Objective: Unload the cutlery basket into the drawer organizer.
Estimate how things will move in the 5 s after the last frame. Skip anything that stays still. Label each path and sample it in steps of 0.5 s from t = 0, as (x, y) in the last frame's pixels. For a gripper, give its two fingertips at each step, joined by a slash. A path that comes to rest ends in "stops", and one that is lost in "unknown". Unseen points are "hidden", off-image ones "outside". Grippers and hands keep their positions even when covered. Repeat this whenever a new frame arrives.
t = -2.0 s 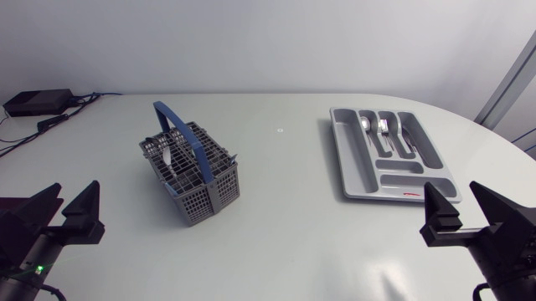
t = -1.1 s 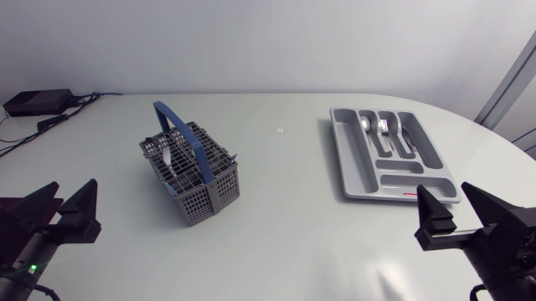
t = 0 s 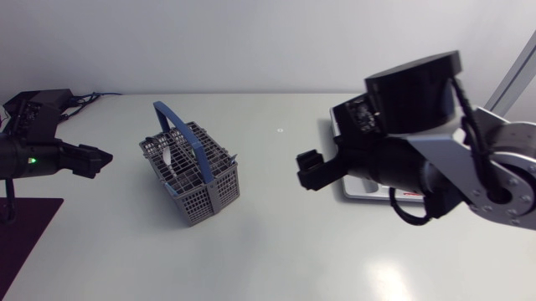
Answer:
gray cutlery basket with blue handle: (191, 170) (191, 170) (191, 170) (191, 170) (191, 170) (196, 169) (209, 168) (218, 167) (219, 168) (225, 169) (236, 170)
blue chopstick: (181, 197) (181, 197) (181, 197) (181, 197) (181, 197) (192, 196) (221, 192) (239, 190) (239, 191) (248, 190) (271, 186)
long metal spoon: (159, 161) (159, 161) (159, 161) (159, 161) (159, 161) (164, 162) (176, 165) (183, 166) (184, 165) (190, 168) (202, 176)
robot's left gripper: (88, 157)/(120, 165) (101, 165)/(124, 177) (97, 165)/(119, 178) (100, 163)/(121, 176) (100, 161)/(122, 175) (101, 161)/(122, 175) (103, 160)/(124, 174) (117, 163)/(136, 178) (142, 148)/(159, 159) (172, 149)/(187, 160) (182, 158)/(196, 171)
robot's right gripper: (300, 159)/(339, 141) (224, 173)/(258, 150) (190, 180)/(218, 160) (208, 179)/(215, 171) (214, 171)/(234, 152) (192, 173)/(212, 156) (210, 165)/(215, 160) (234, 156)/(251, 135) (273, 145)/(282, 135) (288, 173)/(292, 169) (285, 181)/(288, 178)

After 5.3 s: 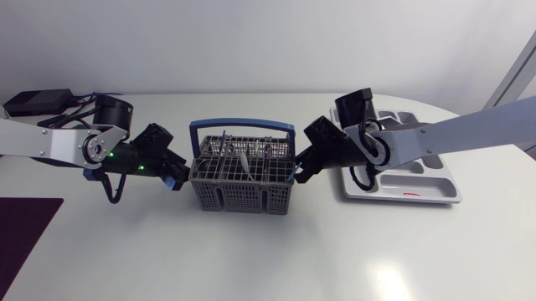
gray cutlery basket with blue handle: (242, 171) (242, 179) (241, 186) stops
blue chopstick: (285, 183) (288, 189) (291, 195) (290, 194) stops
long metal spoon: (209, 181) (207, 189) (206, 196) stops
robot's left gripper: (188, 167)/(202, 183) (189, 180)/(202, 199) (183, 181)/(197, 201) (181, 180)/(196, 199) (172, 174)/(189, 193) (147, 161)/(167, 180) (151, 168)/(169, 194) (153, 167)/(172, 196) (154, 170)/(173, 199) stops
robot's right gripper: (291, 163)/(294, 160) (297, 171)/(300, 168) (293, 173)/(296, 170) (292, 171)/(296, 168) (296, 170)/(314, 155) (321, 178)/(345, 157) (296, 189)/(316, 167) (297, 192)/(310, 180) (294, 187)/(304, 177) (292, 189)/(298, 183) (288, 186)/(292, 182)

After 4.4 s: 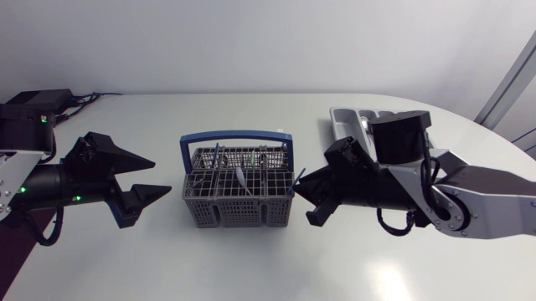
blue chopstick: (287, 192) (287, 193) (287, 193) (287, 190) (295, 181) (327, 155) (374, 119) (377, 131) (370, 143) (357, 152) (350, 160)
robot's right gripper: (292, 189)/(299, 183) (289, 187)/(293, 182) (286, 187)/(287, 185) (286, 182)/(287, 181) (296, 169)/(297, 168) (315, 150)/(316, 150) (374, 109)/(375, 109) (390, 115)/(391, 115) (372, 133)/(373, 133) (356, 140)/(357, 140) (347, 132)/(366, 130)

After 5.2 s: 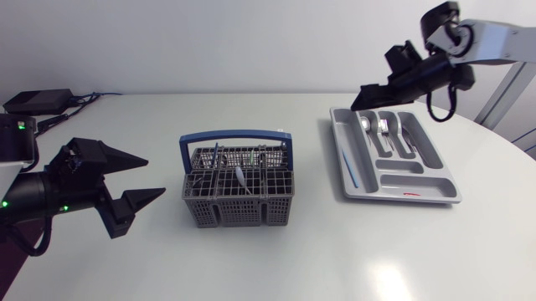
robot's left gripper: (151, 168)/(170, 202) (167, 167)/(189, 205) (181, 180)/(198, 209) (192, 182)/(204, 201) (199, 184)/(206, 195) (199, 177)/(204, 185) (185, 164)/(191, 172) (189, 177)/(204, 199) (191, 178)/(208, 203) (194, 182)/(205, 198) (197, 185)/(204, 195)
robot's right gripper: (350, 111)/(374, 108) (344, 151)/(371, 137) (341, 162)/(369, 144) (340, 162)/(368, 144) (340, 162)/(368, 143) (341, 164)/(369, 145) (338, 166)/(366, 147) (338, 172)/(366, 152) stops

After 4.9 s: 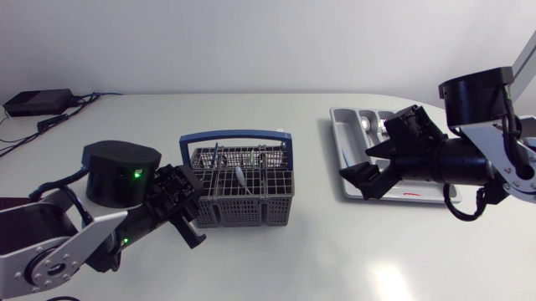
long metal spoon: hidden hidden hidden hidden (197, 186) (193, 181) (188, 176) (189, 166) (211, 138) (244, 137) (258, 137)
robot's left gripper: (197, 184)/(204, 196) (198, 185)/(202, 191) (200, 186)/(202, 188) (193, 182)/(194, 184) (186, 167)/(188, 170) (179, 160)/(181, 163) (176, 159)/(178, 162) (169, 146)/(172, 149) (200, 121)/(203, 123) (226, 111)/(229, 112) (243, 119)/(245, 121)
robot's right gripper: (338, 175)/(366, 154) (338, 175)/(366, 154) (338, 176)/(366, 156) (337, 179)/(365, 158) (337, 179)/(365, 158) (337, 177)/(365, 155) (300, 212)/(322, 175) (290, 220)/(312, 182) (260, 187)/(294, 147) (240, 159)/(278, 123) (244, 145)/(267, 123)

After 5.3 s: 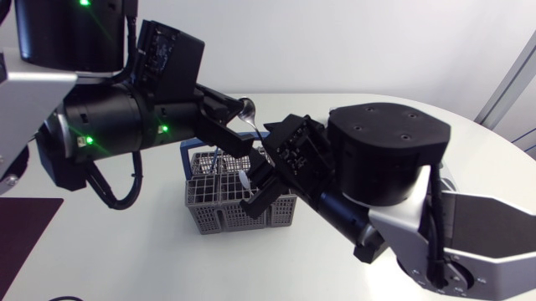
long metal spoon: (260, 135) (260, 135) (261, 135) (262, 135) (277, 144) (332, 165) (387, 177) (410, 179) (411, 185) (410, 192) (410, 192)
robot's left gripper: (243, 114)/(246, 116) (244, 115)/(246, 116) (244, 115)/(246, 116) (243, 114)/(246, 116) (219, 93)/(255, 110) (182, 76)/(222, 96) (215, 121)/(237, 165) (240, 162)/(233, 213) (251, 165)/(233, 211) (254, 167)/(231, 204) (253, 176)/(232, 201)
robot's right gripper: (247, 144)/(266, 126) (254, 137)/(265, 126) (256, 136)/(259, 133) (258, 132)/(259, 132) (256, 143)/(257, 143) (328, 163)/(328, 162) (379, 195)/(380, 194) (405, 184)/(405, 183) (410, 191)/(409, 186) (412, 196)/(412, 170) (405, 223)/(405, 191)

